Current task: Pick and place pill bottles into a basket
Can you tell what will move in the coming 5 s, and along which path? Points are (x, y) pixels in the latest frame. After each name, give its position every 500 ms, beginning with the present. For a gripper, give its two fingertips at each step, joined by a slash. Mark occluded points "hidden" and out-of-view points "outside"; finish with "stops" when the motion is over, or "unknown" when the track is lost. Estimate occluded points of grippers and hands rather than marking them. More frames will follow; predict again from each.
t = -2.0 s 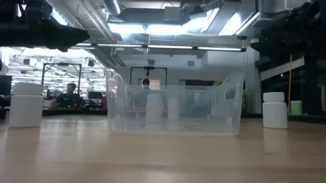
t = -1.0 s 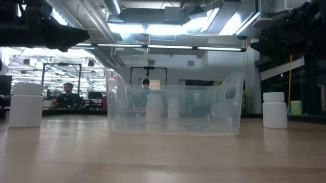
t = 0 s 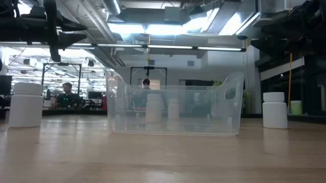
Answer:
white pill bottle: (275, 110) (275, 110) (275, 110) (275, 110) (275, 110) (275, 110) (275, 110) (275, 110) (275, 110) (275, 110) (269, 102)
robot's left gripper: (88, 35)/(88, 29) (85, 40)/(86, 33) (86, 26)/(85, 18) outside (129, 2)/outside (131, 29)/(135, 24) stops
robot's right gripper: (261, 31)/(252, 44) (264, 11)/(254, 28) (261, 4)/(254, 22) outside outside (263, 10)/(268, 27) (264, 57)/(272, 66) (265, 69)/(277, 77) (264, 84)/(275, 88) (269, 97)/(277, 97) (270, 101)/(276, 100)

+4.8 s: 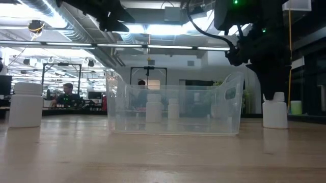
white pill bottle: (275, 110) (262, 89) (249, 68) (231, 52) (210, 53) (206, 82) (206, 95) (205, 103) (205, 105) stops
robot's left gripper: (130, 31)/(135, 22) (130, 31)/(135, 22) (130, 31)/(135, 22) (132, 32)/(137, 23) (130, 38)/(134, 33) (130, 38)/(133, 33) (130, 37)/(133, 32) (131, 37)/(133, 31) (131, 36)/(133, 32) (131, 37)/(132, 31) (147, 39)/(145, 26)
robot's right gripper: (269, 101)/(276, 100) (273, 100)/(277, 100) (260, 83)/(264, 85) (227, 29)/(230, 36) (211, 43)/(215, 49) (207, 68)/(211, 72) (207, 88)/(211, 90) (205, 90)/(210, 91) (204, 84)/(212, 87) (182, 16)/(192, 21) outside

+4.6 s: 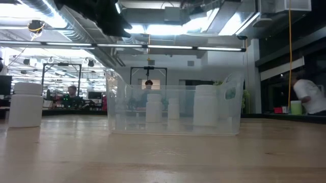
white pill bottle: (173, 108) (173, 108) (173, 108) (173, 108) (173, 108) (173, 108) (173, 108) (173, 108) (176, 93) (180, 68) (185, 44)
robot's left gripper: (132, 36)/(132, 29) (153, 43)/(152, 31) (170, 71)/(174, 63) (169, 92)/(176, 85) (169, 97)/(177, 89) (172, 103)/(180, 97) (173, 106)/(181, 101) (173, 105)/(178, 102) (178, 95)/(182, 91) (197, 37)/(201, 31) (186, 36)/(190, 31)
robot's right gripper: outside/(194, 2) outside/(242, 3) outside/(234, 0) outside outside outside outside outside outside outside outside

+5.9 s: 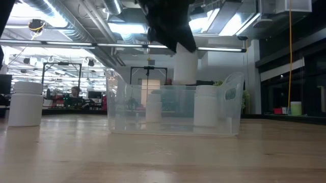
white pill bottle: (185, 64) (181, 85) (182, 93) (180, 98) (180, 103) stops
robot's left gripper: (187, 57)/(193, 52) (182, 78)/(188, 74) (182, 85)/(189, 81) (181, 91)/(188, 88) (180, 97)/(189, 93) (167, 92)/(179, 86) (160, 57)/(169, 52) (153, 73)/(164, 69) (148, 99)/(161, 98) (152, 105)/(162, 103) (157, 103)/(162, 102)

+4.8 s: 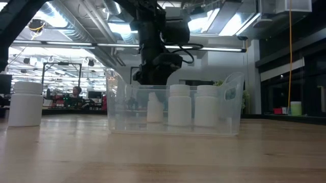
white pill bottle: (155, 107) (174, 79) (177, 68) (163, 80) (149, 93) (148, 102) stops
robot's left gripper: (155, 104)/(160, 103) (174, 79)/(180, 77) (176, 39)/(183, 34) (150, 45)/(158, 41) (146, 83)/(153, 82) (149, 97)/(156, 98) (145, 89)/(159, 86) (122, 39)/(135, 30) (34, 34)/(42, 26) (3, 85)/(13, 77) (31, 87)/(40, 81)

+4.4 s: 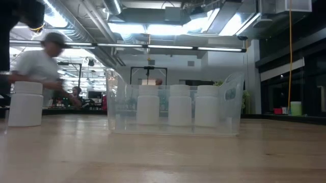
white pill bottle: (27, 105) (26, 105) (25, 104) (22, 104) (26, 104) (117, 4) (154, 23) (148, 39) (142, 58) (135, 80) (131, 97)
robot's left gripper: (0, 78)/(8, 72) (27, 86)/(36, 80) (33, 97)/(42, 91) (23, 106)/(32, 102) (30, 103)/(34, 99) (115, 9)/outside (156, 28)/(156, 15) (151, 45)/(148, 31) (138, 62)/(134, 52) (143, 83)/(140, 76) (135, 100)/(131, 93)

